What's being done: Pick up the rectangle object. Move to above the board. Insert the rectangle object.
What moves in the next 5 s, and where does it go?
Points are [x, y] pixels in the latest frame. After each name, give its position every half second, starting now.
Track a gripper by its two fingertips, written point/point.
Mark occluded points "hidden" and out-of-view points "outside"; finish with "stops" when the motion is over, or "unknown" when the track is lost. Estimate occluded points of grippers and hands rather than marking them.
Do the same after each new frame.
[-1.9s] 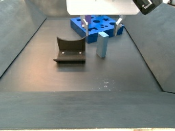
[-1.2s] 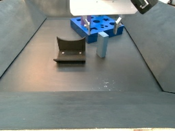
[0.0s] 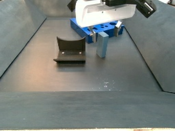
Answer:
light blue rectangular block: [102, 45] [102, 45] [102, 45] [108, 43] [108, 43] [109, 43] [109, 37] [109, 26] [109, 13] [109, 1] hidden
robot gripper: [95, 42]/[116, 37] [97, 46]/[116, 41] [98, 48]/[116, 43] [105, 49]/[112, 46] [105, 49]/[112, 46] [106, 49]/[113, 46] [105, 43]/[113, 41] [104, 33]/[113, 31] [104, 18]/[115, 16] outside outside

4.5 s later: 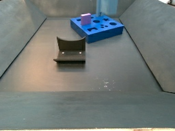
light blue rectangular block: [109, 1] hidden hidden hidden [98, 1] [97, 1] [96, 0] [93, 0] [88, 0] [85, 1] [80, 1]

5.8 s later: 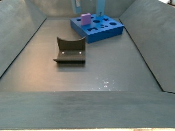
light blue rectangular block: [76, 5] [77, 6] [78, 8] [79, 10] [81, 11] [79, 11] [79, 12] [80, 13] [81, 13] [82, 12] [83, 12]
robot gripper: [78, 7]/[76, 5] [79, 9]/[77, 7] [80, 11]/[78, 9] [80, 13]/[78, 11] [82, 14]/[80, 12] [80, 14]/[78, 12] [80, 15]/[78, 13] [81, 16]/[79, 14] [82, 16]/[80, 14] [83, 16]/[81, 14] [84, 16]/[82, 14]

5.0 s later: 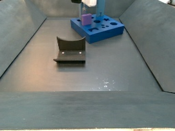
light blue rectangular block: [83, 12] [84, 10] [80, 8] [75, 6] [75, 7] [79, 10] [80, 10] [79, 11] [81, 11] [81, 13] [82, 16]
robot gripper: [84, 16]/[82, 14] [85, 13]/[83, 11] [81, 11]/[79, 9] [76, 9]/[74, 8] [76, 11]/[74, 9] [80, 13]/[78, 11] [81, 14]/[79, 12] [80, 14]/[78, 12] [81, 14]/[80, 12] [82, 17]/[80, 15] [82, 20]/[81, 18]

